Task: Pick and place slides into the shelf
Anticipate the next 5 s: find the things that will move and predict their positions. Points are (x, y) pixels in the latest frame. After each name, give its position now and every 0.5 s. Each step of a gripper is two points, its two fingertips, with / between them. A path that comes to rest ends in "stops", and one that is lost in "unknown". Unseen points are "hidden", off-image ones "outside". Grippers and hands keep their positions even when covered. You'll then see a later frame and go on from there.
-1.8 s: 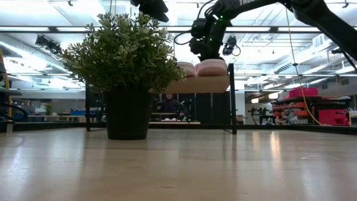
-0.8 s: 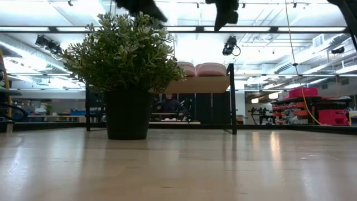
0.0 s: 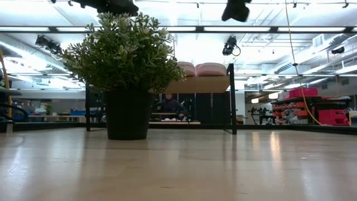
robot's left gripper: (138, 14)/(139, 9) (123, 9)/(123, 6) (102, 1)/(102, 1) outside outside (86, 2)/(86, 1) (91, 11)/(91, 11) (93, 21)/(93, 21) (90, 22)/(89, 21) stops
robot's right gripper: (222, 19)/(222, 20) (233, 28)/(233, 29) (224, 27)/(224, 28) (223, 27)/(223, 28) (223, 27)/(223, 28) (223, 27)/(223, 28) (223, 27)/(223, 28) (224, 28)/(224, 29) (234, 32)/(234, 32) (265, 31)/(265, 31) (273, 35)/(273, 35)

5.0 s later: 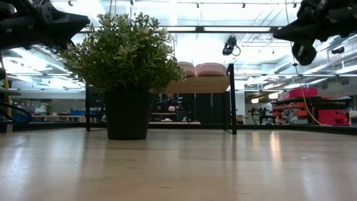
robot's right gripper: (273, 35)/(273, 35) (278, 42)/(278, 42) (282, 44)/(282, 44) (281, 46)/(281, 46) (284, 50)/(284, 50) stops

